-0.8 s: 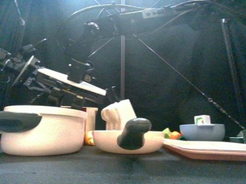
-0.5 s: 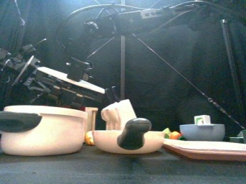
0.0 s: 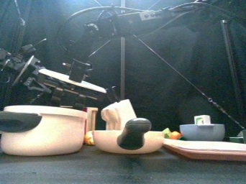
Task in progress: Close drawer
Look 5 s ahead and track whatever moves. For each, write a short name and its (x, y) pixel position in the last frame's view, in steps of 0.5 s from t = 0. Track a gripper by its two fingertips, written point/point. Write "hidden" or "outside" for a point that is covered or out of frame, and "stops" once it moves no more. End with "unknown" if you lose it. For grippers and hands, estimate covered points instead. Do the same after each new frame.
red drawer: (65, 125) (67, 125) (69, 125) (70, 124) (70, 124) (70, 124) (71, 124) (68, 123) (65, 123) stops
wooden drawer box: (75, 124) (75, 124) (75, 124) (75, 124) (75, 124) (75, 124) (74, 124) (70, 123) (65, 123) stops
left gripper: (51, 93)/(55, 83) (52, 92)/(57, 81) (53, 90)/(59, 79) (58, 100)/(66, 90) (69, 118)/(77, 111) (72, 122)/(80, 115) (72, 121)/(80, 114) (68, 119)/(76, 112) (63, 116)/(70, 109) (62, 115)/(71, 107) (66, 102)/(74, 91)
right gripper: (55, 124)/(73, 127) (57, 123)/(75, 127) (60, 123)/(77, 126) (61, 123)/(78, 126) (60, 123)/(77, 126) (61, 123)/(78, 126) (62, 122)/(79, 125) (58, 121)/(75, 125) (55, 119)/(71, 123) (53, 117)/(70, 121) (49, 102)/(66, 106)

